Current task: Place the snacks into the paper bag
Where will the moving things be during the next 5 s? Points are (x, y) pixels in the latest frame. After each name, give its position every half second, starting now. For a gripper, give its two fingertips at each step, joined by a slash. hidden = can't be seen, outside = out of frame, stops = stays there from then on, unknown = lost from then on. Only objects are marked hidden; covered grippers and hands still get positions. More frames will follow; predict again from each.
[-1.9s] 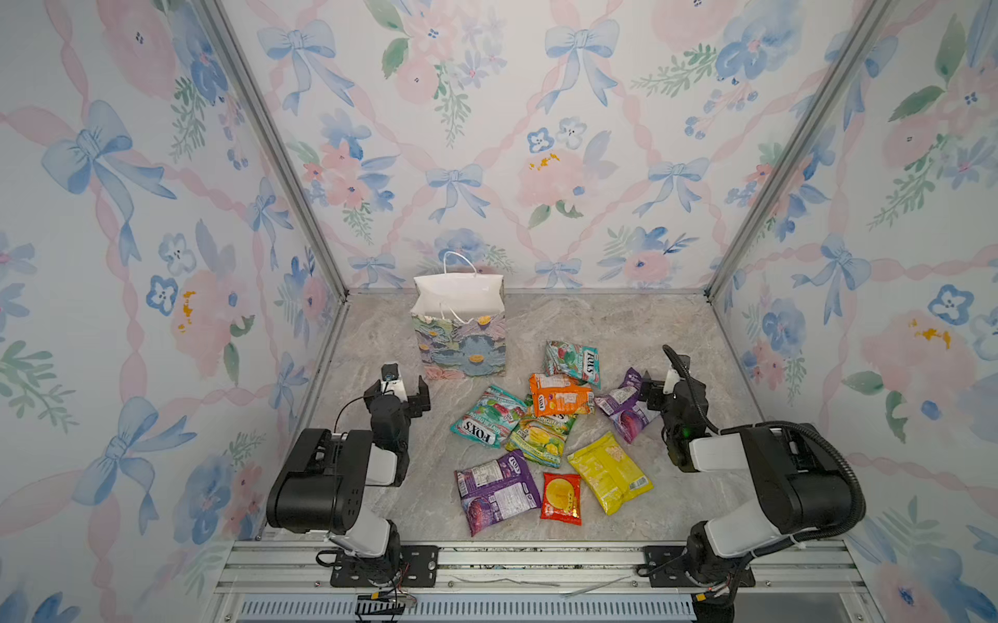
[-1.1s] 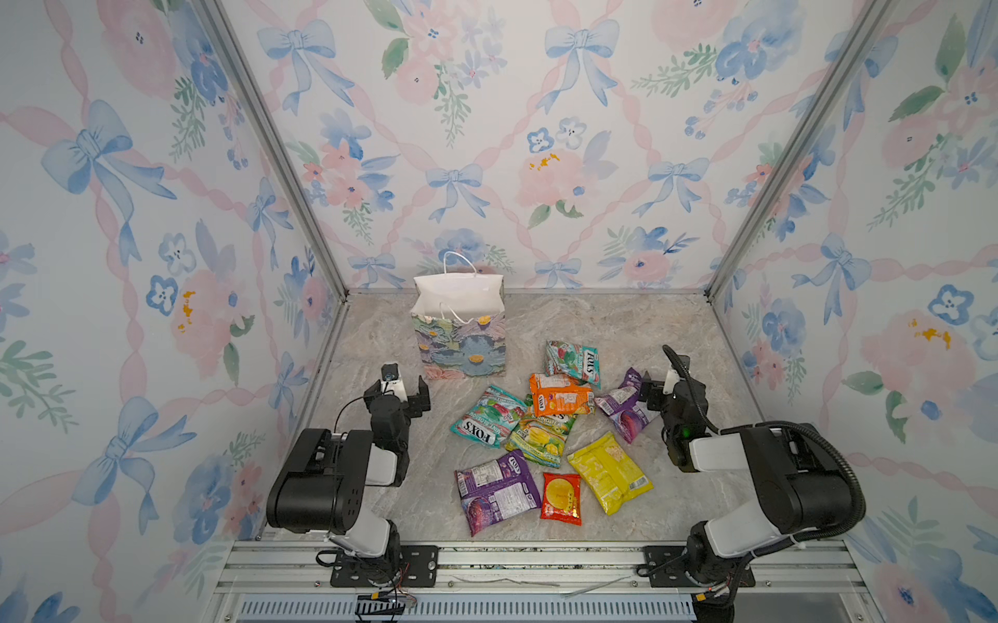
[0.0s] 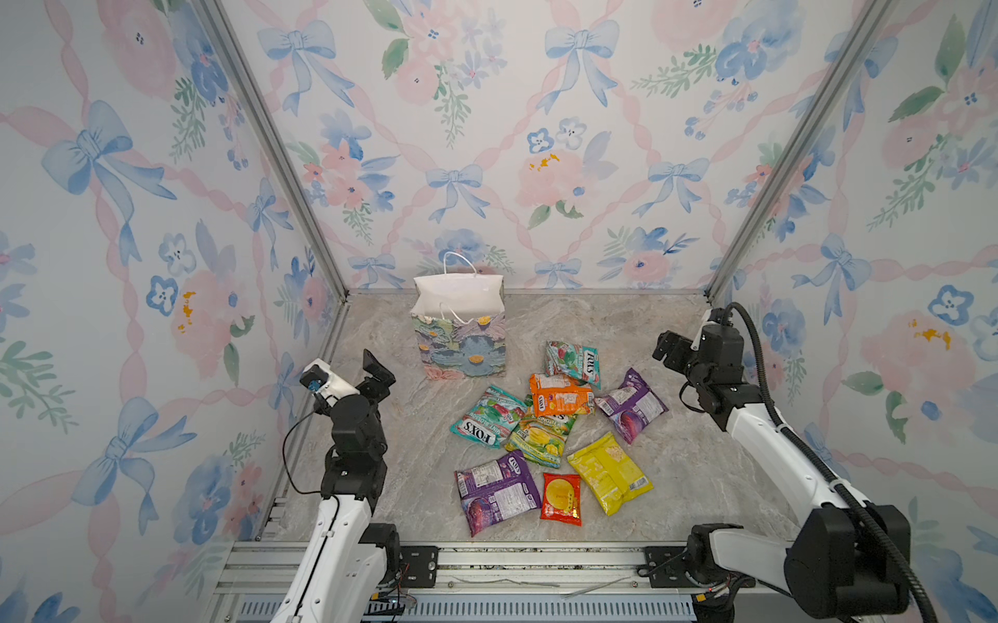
robot's left gripper: (333, 376)/(367, 351) (360, 287)/(395, 277) (400, 292)/(423, 289) (417, 299)/(426, 298) (418, 308)/(418, 308) (411, 330)/(425, 326) (399, 300)/(426, 298) (408, 302)/(434, 306) (413, 297)/(437, 301) (427, 296)/(428, 296) (429, 303)/(429, 303)
robot's right gripper: (660, 336)/(697, 351) (635, 343)/(671, 355) (622, 353)/(657, 362) (614, 354)/(648, 362) (606, 358)/(639, 365) (593, 361)/(624, 366) (589, 355)/(619, 360) (594, 349)/(625, 354) (594, 350)/(625, 355) (572, 361)/(603, 364) (549, 407)/(576, 416)

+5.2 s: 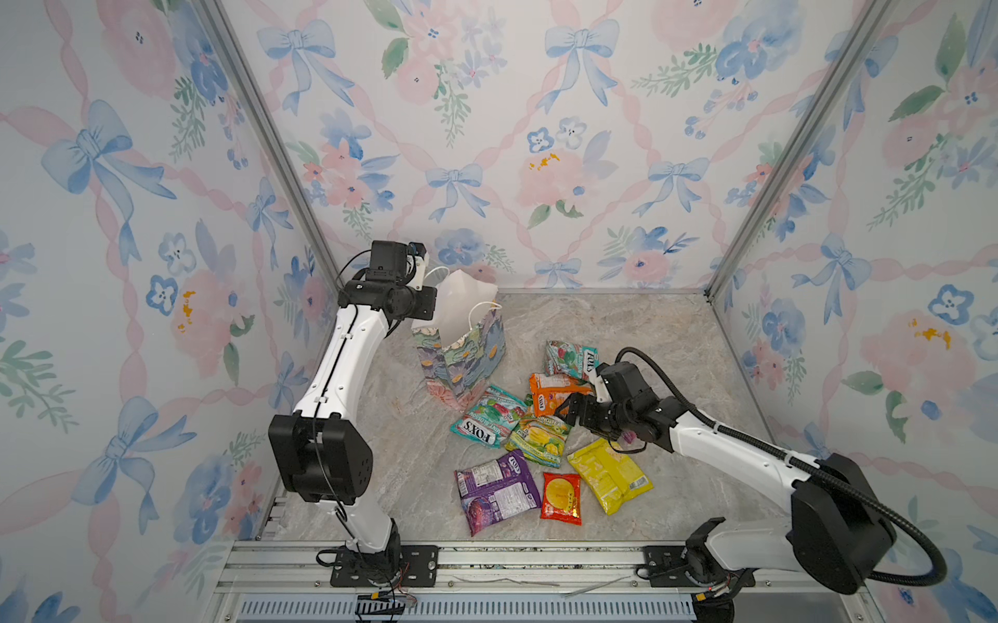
green and yellow Fox's candy packet: (543, 433) (543, 433) (543, 433) (543, 433) (543, 433) (543, 433) (543, 433) (535, 430) (546, 417) (561, 373) (556, 296)
robot's right gripper: (556, 413)/(584, 424) (565, 411)/(589, 426) (565, 407)/(587, 425) (565, 394)/(583, 412) (573, 399)/(574, 399) (568, 395)/(582, 405) (556, 428)/(575, 441) (547, 427)/(550, 430) (554, 407)/(557, 409) (571, 370)/(575, 372) (566, 285)/(570, 287)

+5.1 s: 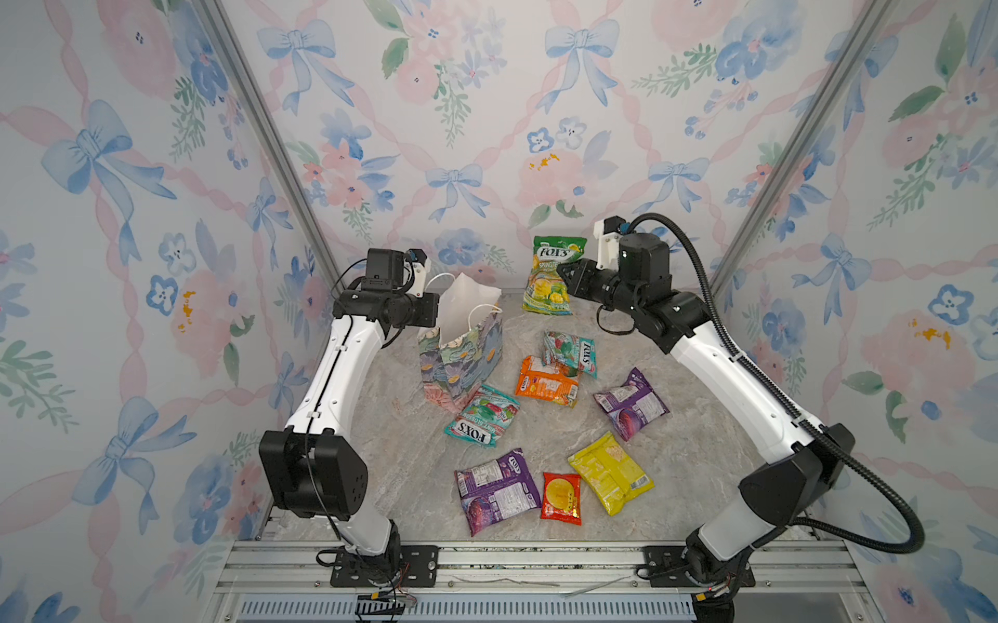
green and yellow Fox's candy packet: (554, 274) (520, 247) (480, 253) (479, 281) (474, 288) (469, 294) (468, 301) (474, 308) (473, 313) (468, 316) hidden
robot's right gripper: (560, 267)/(564, 269) (522, 221)/(526, 222) (485, 243)/(489, 244) (481, 273)/(485, 273) (475, 281)/(480, 281) (459, 282)/(464, 283) (468, 295)/(473, 295) (478, 303)/(482, 303) (474, 304)/(479, 304) (473, 308)/(473, 308) (463, 310)/(477, 314)

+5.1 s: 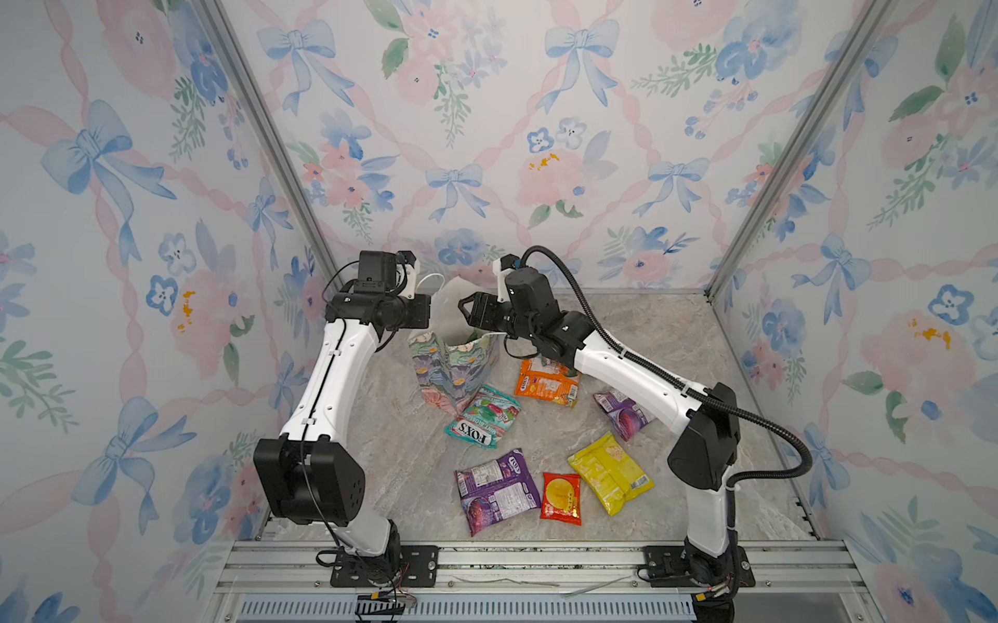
teal Fox's candy packet: (483, 416) (483, 416) (483, 416) (483, 416) (483, 416) (483, 416) (482, 416) (480, 414) (494, 396) (538, 369) (563, 319)
robot's right gripper: (459, 304)/(479, 308) (460, 276)/(494, 277) (541, 280)/(576, 285) (537, 403)/(572, 410) (509, 418)/(541, 427) (497, 426)/(519, 435) (488, 419)/(505, 428) (492, 419)/(494, 420) (508, 398)/(509, 399) (557, 367)/(559, 368) (583, 323)/(584, 324)

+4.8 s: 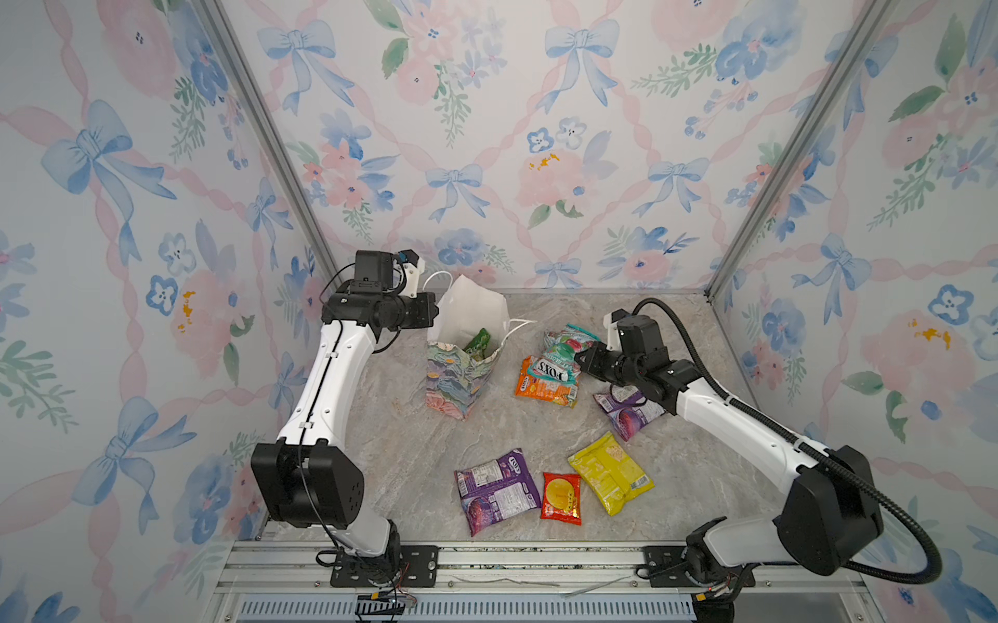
teal Fox's candy packet: (563, 355) (558, 284) (518, 251) (490, 278) (489, 307) (481, 320) (478, 326) (472, 332) hidden hidden hidden
robot's right gripper: (577, 357)/(578, 357) (576, 286)/(577, 286) (531, 255)/(533, 256) (501, 280)/(502, 280) (498, 308)/(500, 308) (488, 321)/(490, 321) (485, 324)/(486, 324) (473, 325)/(486, 325) (461, 301)/(492, 301) (466, 259)/(494, 258) (533, 312)/(565, 310)

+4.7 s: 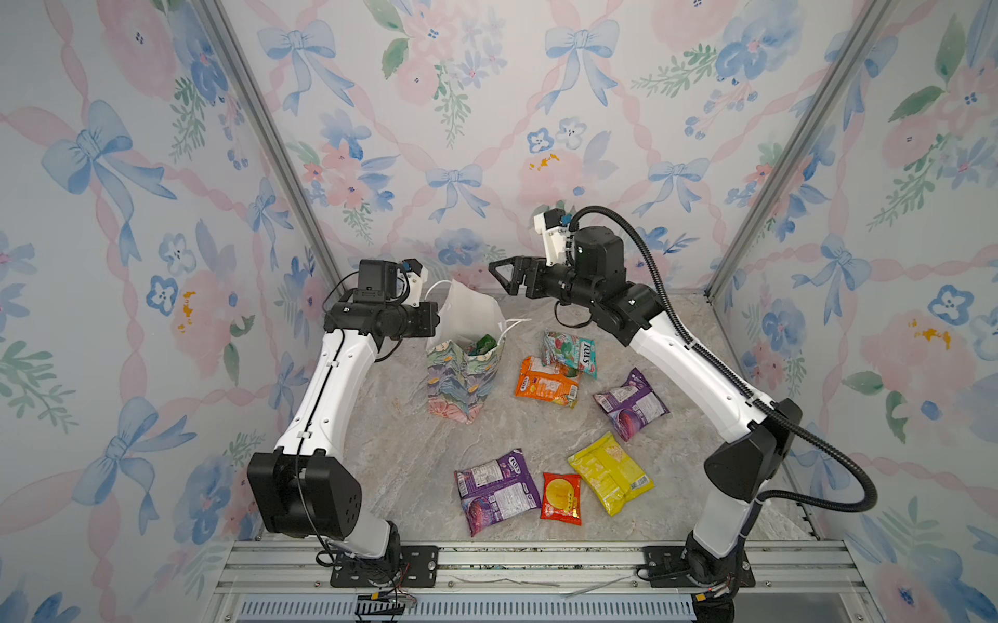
purple snack packet: (497, 491) (497, 491) (497, 491) (497, 491) (492, 485) (486, 477) (483, 473) (483, 473) (482, 475) (480, 475) (487, 465)
robot's right gripper: (491, 266)/(521, 265) (547, 367)/(580, 365) (518, 460)/(553, 450) (515, 512)/(547, 483) (517, 498)/(549, 469) (508, 452)/(541, 431) (503, 458)/(533, 454) (499, 457)/(523, 461) (491, 459)/(512, 465) (497, 464)/(500, 465) (504, 452)/(505, 452)

